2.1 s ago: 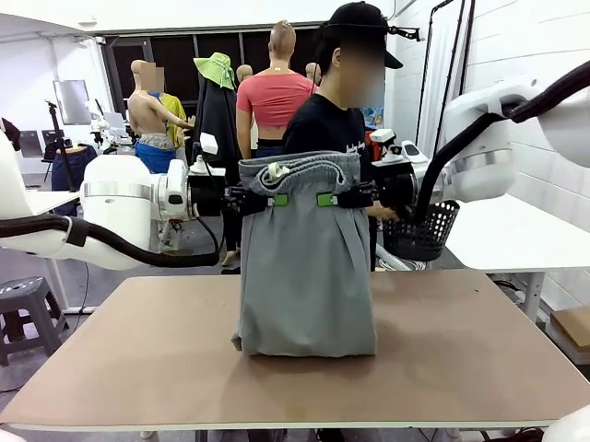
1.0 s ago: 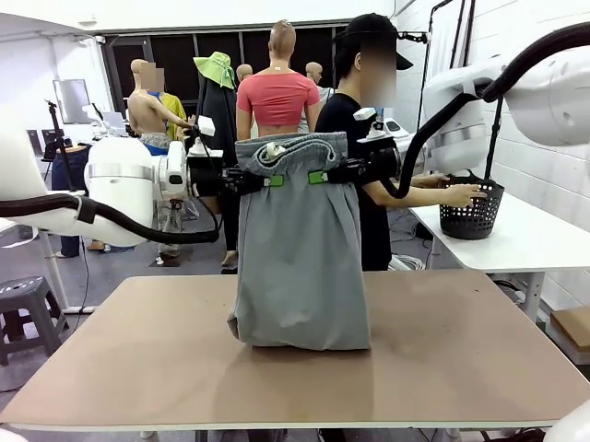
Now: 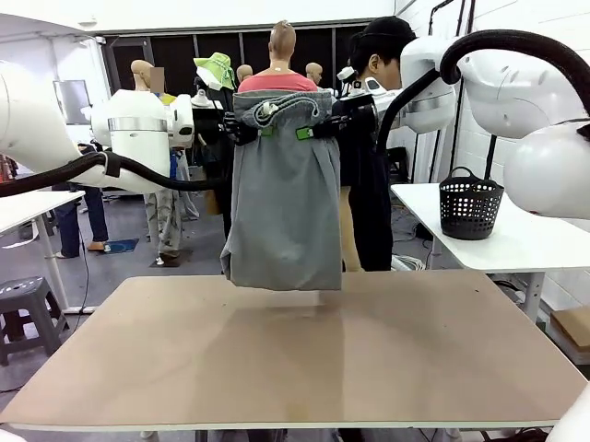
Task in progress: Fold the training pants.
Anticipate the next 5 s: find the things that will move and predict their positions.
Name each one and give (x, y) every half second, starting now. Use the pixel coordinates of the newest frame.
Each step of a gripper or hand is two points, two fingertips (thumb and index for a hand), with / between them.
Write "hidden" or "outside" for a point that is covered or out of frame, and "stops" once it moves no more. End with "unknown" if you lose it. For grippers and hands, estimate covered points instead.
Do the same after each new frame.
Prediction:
grey training pants: (283, 193) (287, 203) (290, 195) (292, 203) (293, 210) (295, 227) (295, 238) (293, 240) (293, 257) (293, 273) (292, 287)
hand on the right: (367, 293)/(361, 305) (389, 281)/(389, 295) (395, 282)/(396, 296) outside outside outside outside outside outside outside outside
robot's left gripper: (273, 128)/(272, 127) (274, 130)/(273, 129) (274, 128)/(274, 127) (275, 137)/(275, 135) (273, 153)/(273, 152) (276, 173)/(275, 172) (281, 188)/(280, 187) (280, 192)/(280, 191) (281, 209)/(281, 208) (281, 240)/(281, 240) (280, 255)/(280, 256)
robot's right gripper: (296, 135)/(296, 135) (296, 135)/(296, 136) (296, 131)/(296, 131) (298, 144)/(299, 144) (295, 151)/(295, 151) (299, 171)/(300, 170) (305, 190)/(305, 189) (302, 192)/(302, 191) (306, 211)/(306, 209) (309, 241)/(309, 239) (307, 260)/(308, 258)

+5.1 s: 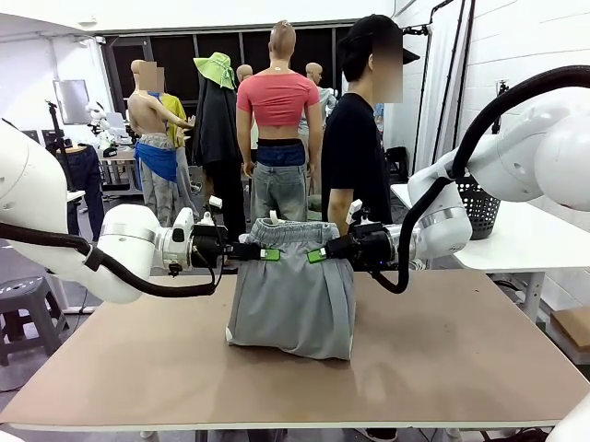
grey training pants: (292, 289) (292, 291) (291, 301) (289, 308) (289, 308) (290, 308) stops
robot's left gripper: (280, 256)/(280, 256) (279, 258)/(279, 258) (276, 272)/(276, 272) (269, 284)/(269, 285) (272, 280)/(272, 281) (281, 279)/(281, 280) (281, 279)/(281, 280) (282, 279)/(281, 280) (285, 279)/(284, 280) (289, 285)/(288, 287) (288, 288)/(288, 290)
robot's right gripper: (307, 260)/(307, 258) (307, 261)/(307, 259) (305, 275)/(305, 273) (299, 286)/(299, 284) (301, 281)/(301, 279) (307, 278)/(307, 275) (305, 278)/(304, 275) (305, 278)/(305, 276) (308, 282)/(307, 279) (311, 286)/(311, 283) (310, 290)/(310, 287)

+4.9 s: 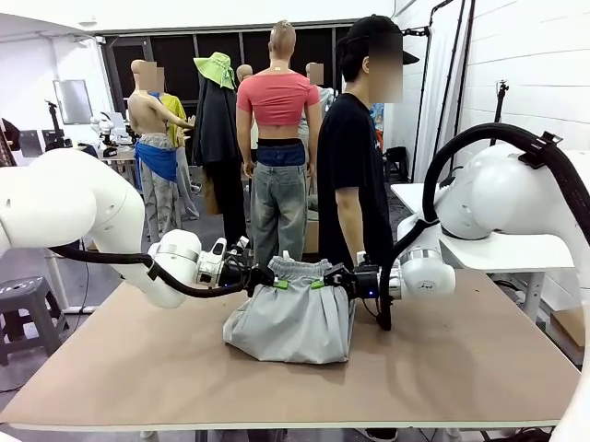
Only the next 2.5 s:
robot's left gripper: (288, 287)/(288, 288) (288, 292)/(287, 294) (277, 287)/(273, 295) (262, 273)/(253, 290) (248, 260)/(236, 279) (248, 263)/(237, 282)
robot's right gripper: (311, 289)/(310, 286) (311, 293)/(310, 290) (327, 296)/(323, 281) (349, 297)/(337, 271) (358, 281)/(344, 254) (358, 284)/(345, 258)

